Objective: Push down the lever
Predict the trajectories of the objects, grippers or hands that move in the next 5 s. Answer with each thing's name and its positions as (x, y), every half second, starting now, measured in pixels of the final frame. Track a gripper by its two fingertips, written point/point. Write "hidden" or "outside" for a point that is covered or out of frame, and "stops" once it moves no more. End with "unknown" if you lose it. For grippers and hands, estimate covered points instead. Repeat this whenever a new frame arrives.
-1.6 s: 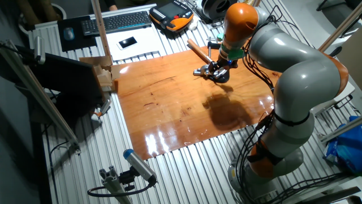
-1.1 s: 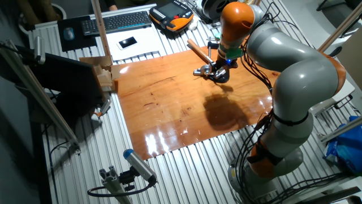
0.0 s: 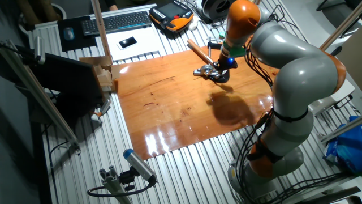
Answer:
gripper: (219, 73)/(219, 73) (222, 71)/(222, 71) (229, 69)/(229, 69) (233, 71)/(233, 71) (237, 72)/(237, 72) (239, 71)/(239, 71) (238, 72)/(238, 72) (238, 71)/(238, 71) stops

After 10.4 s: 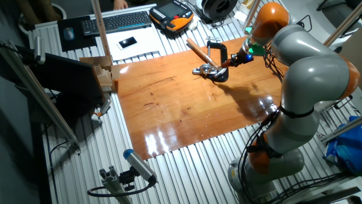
wooden-handled metal lever: (223, 66) (222, 66) (221, 65) (219, 65) (217, 65) (215, 65) (214, 65) (213, 65) (212, 65) (210, 65) (208, 65)
gripper: (234, 67)/(234, 67) (233, 65)/(233, 65) (231, 64)/(231, 64) (230, 63)/(230, 63) (227, 64)/(227, 64) (226, 63)/(226, 63) (224, 62)/(224, 62) (224, 62)/(224, 62) (222, 61)/(222, 61) (219, 62)/(219, 62) (217, 62)/(217, 62)

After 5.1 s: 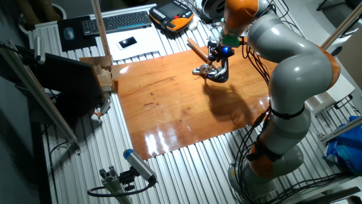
wooden-handled metal lever: (208, 65) (207, 64) (206, 64) (204, 63) (203, 63) (202, 63) stops
gripper: (216, 61)/(216, 61) (214, 62)/(214, 62) (211, 61)/(211, 61) (208, 60)/(208, 60) (207, 61)/(207, 61) (205, 62)/(205, 62) (205, 61)/(205, 61) (202, 61)/(202, 61) stops

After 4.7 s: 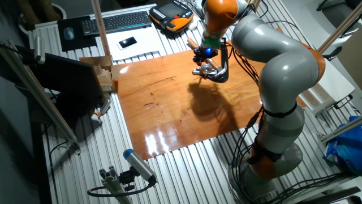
wooden-handled metal lever: (199, 63) (199, 63) (199, 63) (199, 63) (198, 64) (195, 64) (192, 65) (190, 67) (188, 69) (187, 69) (186, 71)
gripper: (201, 61)/(201, 61) (201, 62)/(201, 62) (201, 61)/(201, 61) (201, 61)/(201, 61) (201, 61)/(201, 61) (196, 61)/(196, 61) (191, 62)/(191, 62) (188, 63)/(188, 63) (185, 64)/(185, 64) (183, 66)/(183, 66) (181, 69)/(181, 69)

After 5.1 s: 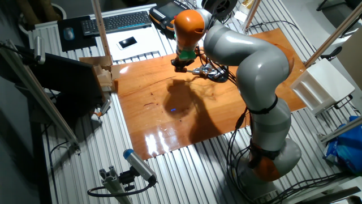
gripper: (181, 69)/(181, 69) (180, 70)/(180, 70) (180, 70)/(180, 70) (179, 71)/(179, 71) (178, 72)/(178, 72) (177, 73)/(177, 73) (177, 75)/(177, 75) (176, 75)/(176, 75) stops

